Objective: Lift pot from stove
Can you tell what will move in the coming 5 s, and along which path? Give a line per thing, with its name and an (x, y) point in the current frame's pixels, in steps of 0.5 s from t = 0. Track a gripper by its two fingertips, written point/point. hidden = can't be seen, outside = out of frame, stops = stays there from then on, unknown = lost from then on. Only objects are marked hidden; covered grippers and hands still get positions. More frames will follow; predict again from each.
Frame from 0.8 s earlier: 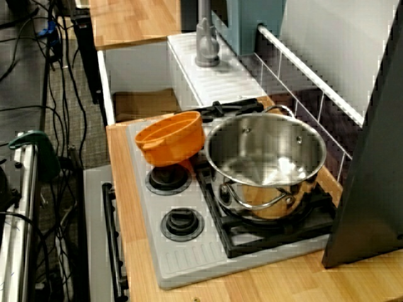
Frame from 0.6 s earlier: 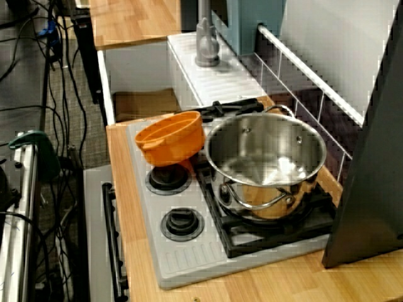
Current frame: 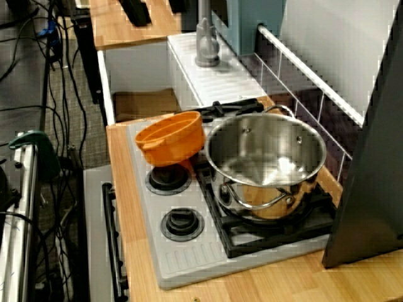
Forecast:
orange plastic pot: (171, 138) (171, 138) (171, 138) (171, 138) (171, 138) (171, 139) (171, 139) (171, 137) (171, 128) (158, 98) (157, 67)
black robot gripper: (144, 25)/(179, 12) (157, 67)/(191, 53) (158, 99)/(191, 84) (167, 114)/(200, 98) (183, 116)/(214, 101) (180, 126)/(214, 112) (178, 135)/(214, 123) (183, 135)/(211, 129) (193, 123)/(207, 120) (180, 88)/(195, 84) (177, 53)/(193, 49)

